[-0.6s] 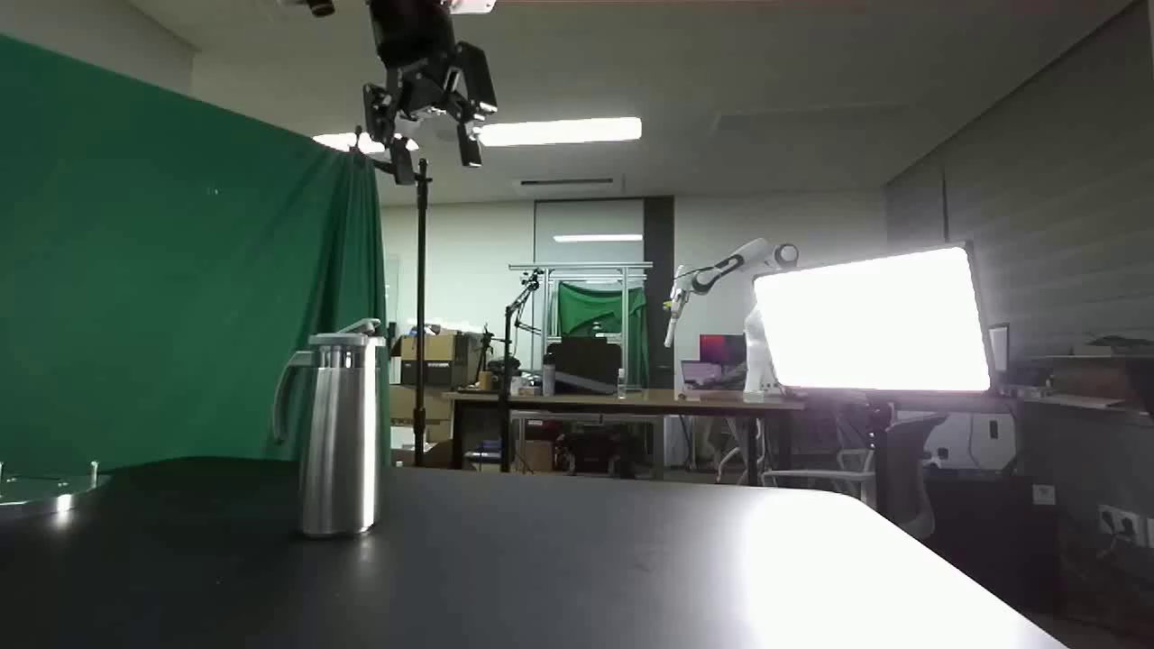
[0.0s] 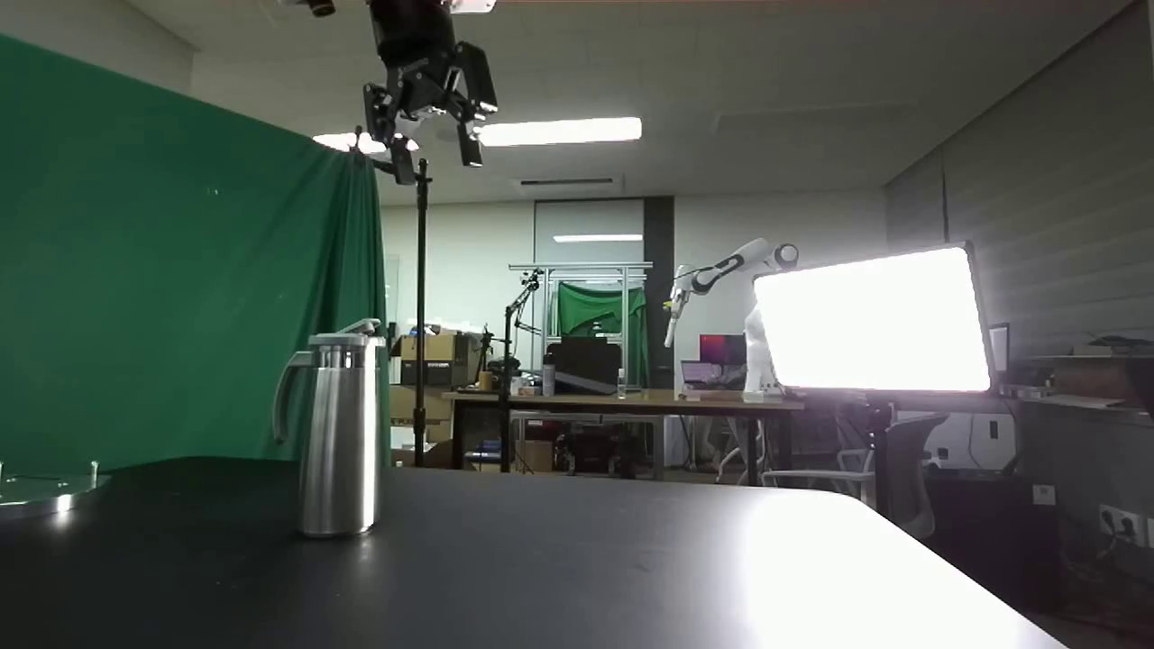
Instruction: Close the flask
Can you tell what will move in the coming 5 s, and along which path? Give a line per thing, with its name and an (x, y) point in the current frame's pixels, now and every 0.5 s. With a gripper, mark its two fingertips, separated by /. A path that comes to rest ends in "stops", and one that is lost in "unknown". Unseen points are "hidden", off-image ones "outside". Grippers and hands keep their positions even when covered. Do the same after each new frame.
gripper: (471, 166)/(409, 183) (453, 183)/(390, 197) (394, 224)/(355, 230) (358, 263)/(354, 263) (362, 287)/(361, 287) (363, 305)/(362, 305) (362, 316)/(361, 316) (355, 332)/(355, 332) (354, 332)/(354, 332) (348, 321)/(347, 321) (364, 321)/(363, 321)

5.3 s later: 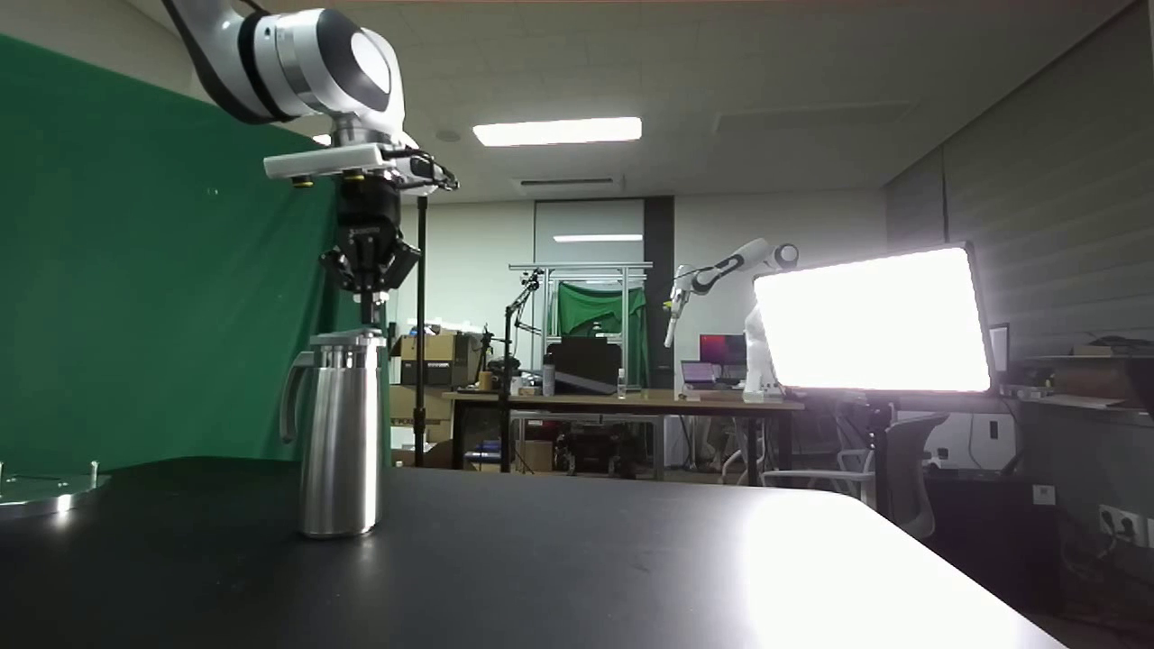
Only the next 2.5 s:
gripper: (372, 324)/(372, 324) (379, 332)/(378, 332) (379, 332)/(379, 332) (381, 312)/(381, 312) (404, 245)/(395, 245) (443, 196)/(396, 200)

